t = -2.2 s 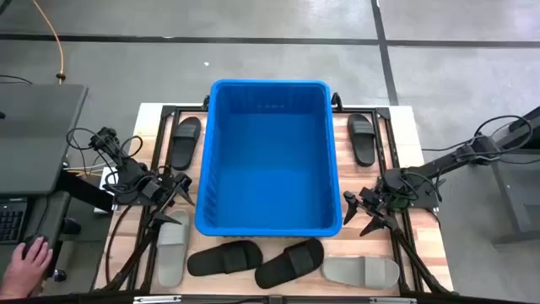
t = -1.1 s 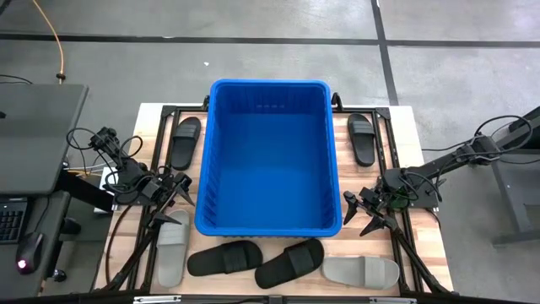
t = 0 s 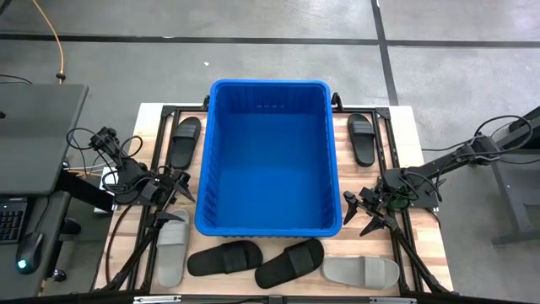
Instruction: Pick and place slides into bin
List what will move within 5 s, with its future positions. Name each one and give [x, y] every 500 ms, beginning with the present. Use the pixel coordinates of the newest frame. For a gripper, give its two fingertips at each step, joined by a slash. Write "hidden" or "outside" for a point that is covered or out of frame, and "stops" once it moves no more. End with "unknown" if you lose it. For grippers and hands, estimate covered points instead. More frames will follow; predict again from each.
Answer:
robot's left gripper: [194, 204]/[184, 222] [186, 190]/[170, 206] [175, 159]/[157, 168] [179, 155]/[163, 162] [181, 157]/[165, 163] [181, 157]/[164, 163] [182, 155]/[166, 160] [174, 148]/[155, 151] [176, 140]/[158, 140] [181, 138]/[168, 133] [181, 137]/[167, 133]
robot's right gripper: [360, 236]/[344, 226] [360, 236]/[344, 226] [341, 219]/[331, 205] [341, 218]/[334, 213] [361, 223]/[353, 230] [414, 170]/[386, 176] [390, 160]/[370, 157] [387, 126]/[374, 121] [375, 113]/[372, 114] [382, 102]/[383, 108] [366, 129]/[372, 139]

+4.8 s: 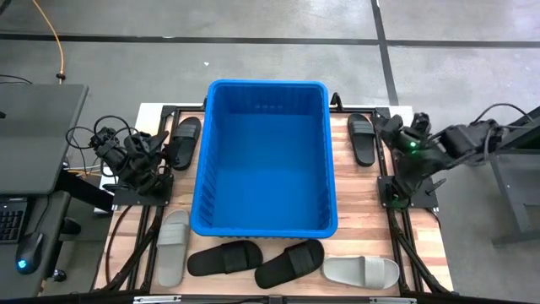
robot's left gripper: [181, 137]/[168, 133] [179, 135]/[164, 130] [176, 133]/[159, 128] [175, 133]/[157, 127] [175, 134]/[157, 128] [175, 133]/[157, 128] [175, 133]/[159, 127] [176, 133]/[160, 126] [177, 132]/[162, 125] [179, 132]/[166, 123] [180, 132]/[168, 123]
robot's right gripper: [369, 119]/[374, 128] [355, 137]/[360, 147] [354, 143]/[359, 153] [359, 140]/[361, 149] [365, 134]/[365, 145] [365, 128]/[363, 139] [362, 121]/[358, 133] [357, 120]/[354, 132] [349, 112]/[347, 125] [363, 114]/[376, 116] [361, 135]/[374, 125]

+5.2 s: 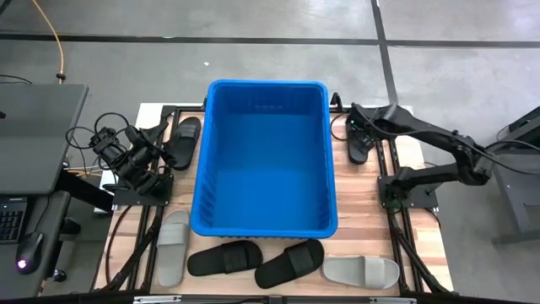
dark gray slide sandal: [358, 138] [358, 138] [358, 138] [358, 138] [358, 138] [358, 137] [359, 136] [358, 132] [354, 122] [351, 112] [331, 111]
robot's right gripper: [368, 138]/[380, 126] [357, 140]/[367, 128] [356, 142]/[366, 130] [363, 137]/[372, 125] [362, 142]/[369, 130] [361, 134]/[367, 122] [363, 131]/[368, 121] [371, 133]/[371, 132] [370, 141]/[370, 141] [370, 114]/[370, 114] [338, 101]/[338, 101]

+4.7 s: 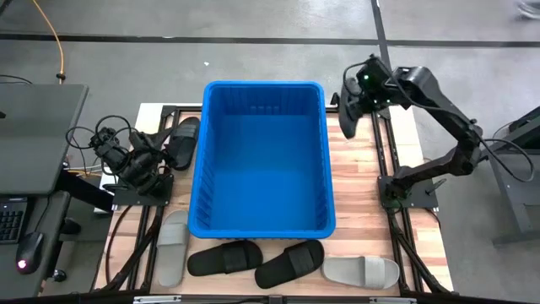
dark gray slide sandal: [349, 108] [318, 113] [287, 119] [270, 126] [257, 133] [261, 132] [269, 126] [264, 130] [257, 139] [257, 144] [257, 148]
robot's left gripper: [183, 136]/[172, 129] [180, 133]/[166, 125] [173, 120]/[164, 113] [191, 135]/[191, 136] [214, 151]/[220, 152] [238, 165]/[248, 171] [260, 164]/[269, 162] [259, 157]/[268, 149] [260, 167]/[270, 159] [262, 170]/[272, 166] [269, 171]/[271, 170]
robot's right gripper: [360, 103]/[360, 103] [317, 112]/[317, 112] [296, 121]/[296, 121] [280, 105]/[280, 105] [265, 122]/[265, 122] [266, 123]/[266, 123] [279, 112]/[279, 112] [271, 116]/[271, 116] [264, 126]/[264, 126] [261, 133]/[261, 133] [261, 133]/[261, 133]

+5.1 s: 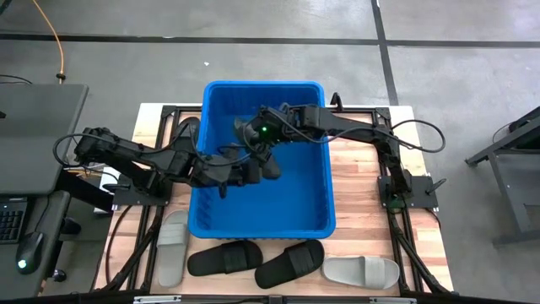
dark gray slide sandal: [257, 149] [255, 157] [253, 166] [251, 169] [249, 162] [249, 163] [245, 171] [264, 145] [251, 115] [238, 120] [241, 125]
robot's left gripper: [269, 171]/[271, 171] [258, 184]/[259, 184] [243, 196]/[244, 196] [240, 200]/[241, 201] [230, 195]/[230, 196] [227, 196]/[227, 197] [226, 198]/[226, 199] [211, 167]/[215, 174] [178, 131]/[180, 140] [174, 123]/[176, 132] [174, 123]/[176, 134]
robot's right gripper: [260, 134]/[261, 133] [266, 135]/[273, 124] [266, 151]/[270, 138] [290, 141]/[288, 130] [279, 132]/[277, 124] [273, 135]/[269, 128] [261, 153]/[261, 153] [283, 133]/[283, 132] [262, 112]/[263, 112] [247, 120]/[248, 120] [255, 115]/[255, 115]

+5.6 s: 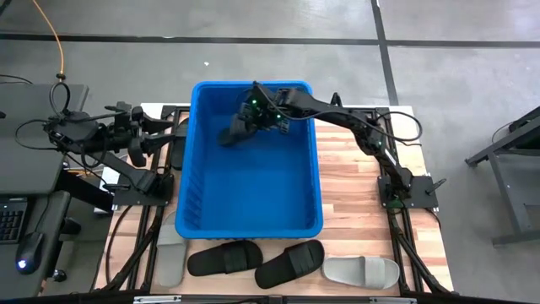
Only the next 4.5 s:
dark gray slide sandal: [246, 130] [246, 131] [247, 132] [248, 134] [249, 136] [250, 139] [251, 142] [238, 136] stops
robot's left gripper: [175, 125]/[176, 137] [176, 129]/[176, 141] [176, 130]/[177, 143] [177, 133]/[177, 146] [177, 135]/[177, 148] [177, 135]/[177, 148] [177, 135]/[177, 149] [177, 138]/[176, 152] [178, 143]/[175, 158] [184, 142]/[182, 160]
robot's right gripper: [252, 126]/[252, 126] [248, 121]/[249, 121] [254, 129]/[255, 129] [260, 133]/[261, 133] [261, 137]/[265, 138] [264, 142]/[272, 144] [264, 140]/[272, 142] [265, 144]/[274, 146] [248, 137]/[256, 139] [252, 127]/[259, 126]

